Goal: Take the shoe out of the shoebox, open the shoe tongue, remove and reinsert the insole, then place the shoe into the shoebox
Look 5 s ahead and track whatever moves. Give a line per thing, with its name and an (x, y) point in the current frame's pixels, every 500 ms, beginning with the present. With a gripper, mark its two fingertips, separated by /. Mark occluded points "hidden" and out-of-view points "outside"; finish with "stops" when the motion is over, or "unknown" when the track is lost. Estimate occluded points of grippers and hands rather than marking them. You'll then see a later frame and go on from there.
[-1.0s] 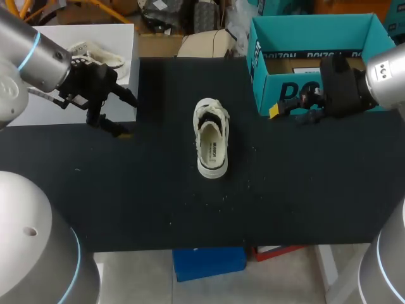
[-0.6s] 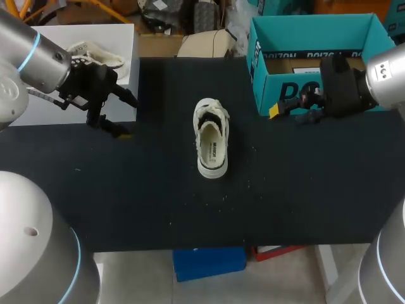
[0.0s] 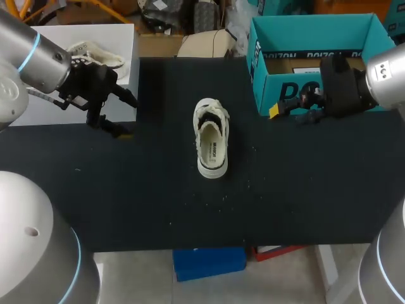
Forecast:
black and white canvas shoe: (211, 137) (211, 137) (211, 137) (211, 137) (211, 137) (211, 137) (211, 137) (212, 138) (213, 137) (234, 121) (267, 81)
robot's right gripper: (271, 115)/(293, 121) (271, 120)/(295, 123) (255, 110)/(284, 110) (232, 110)/(262, 108) (218, 111)/(246, 108) (217, 120)/(237, 119) (224, 128)/(238, 127) (221, 137)/(235, 136) (224, 137)/(225, 137) (241, 125)/(242, 125) (279, 73)/(280, 73)

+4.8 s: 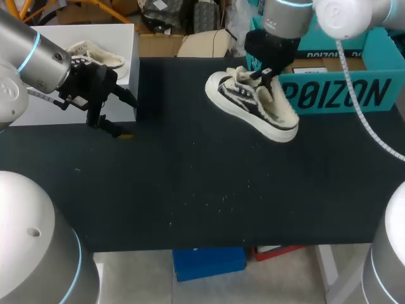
black and white canvas shoe: (253, 105) (289, 46) (296, 37) (303, 31) (309, 33) (316, 39) (321, 47) (323, 58) (321, 66) (315, 75) (314, 77)
robot's right gripper: (263, 98)/(264, 98) (292, 39)/(293, 39) (294, 30)/(294, 30) (299, 23)/(298, 23) (311, 21)/(311, 21) (318, 25)/(318, 25) (320, 40)/(320, 40) (320, 52)/(320, 51) (318, 62)/(318, 62) (319, 67)/(318, 60) (331, 42)/(330, 36)

